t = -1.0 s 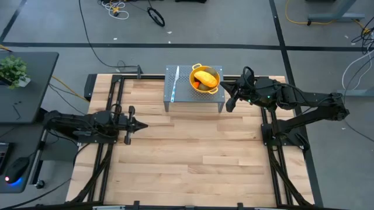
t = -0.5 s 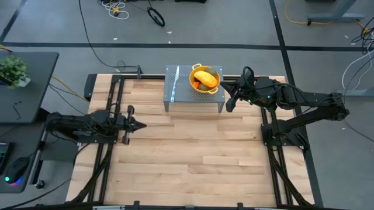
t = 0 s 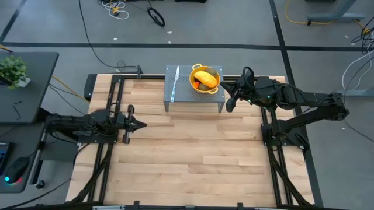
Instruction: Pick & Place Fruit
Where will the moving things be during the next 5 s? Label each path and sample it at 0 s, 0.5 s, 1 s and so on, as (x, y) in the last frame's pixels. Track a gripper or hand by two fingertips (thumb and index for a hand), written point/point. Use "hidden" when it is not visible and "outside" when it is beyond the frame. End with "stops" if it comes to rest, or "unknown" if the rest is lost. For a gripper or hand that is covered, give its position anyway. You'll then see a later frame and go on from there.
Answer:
small cream stick: hidden hidden hidden hidden (19, 16) (47, 24) (87, 34) (95, 32) hidden hidden hidden
blue-gloved hand: outside outside outside outside (20, 16)/(22, 20) (47, 23)/(48, 27) (85, 33)/(87, 37) (93, 31)/(96, 35) (76, 23)/(79, 27) (58, 14)/(62, 19) (41, 6)/(44, 12)
robot's right gripper: (220, 83)/(220, 83) (220, 83)/(220, 83) (220, 83)/(220, 83) (219, 86)/(219, 86) (218, 86)/(218, 86) (218, 86)/(218, 86) (218, 85)/(218, 85) (213, 89)/(213, 89) (215, 95)/(215, 95) (224, 104)/(224, 104) (231, 108)/(231, 108)

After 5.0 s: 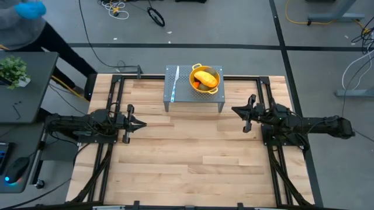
robot's right gripper: (231, 108)/(231, 108) (233, 110)/(233, 110) (235, 112)/(235, 112) (234, 117)/(234, 117) (234, 120)/(234, 120) stops

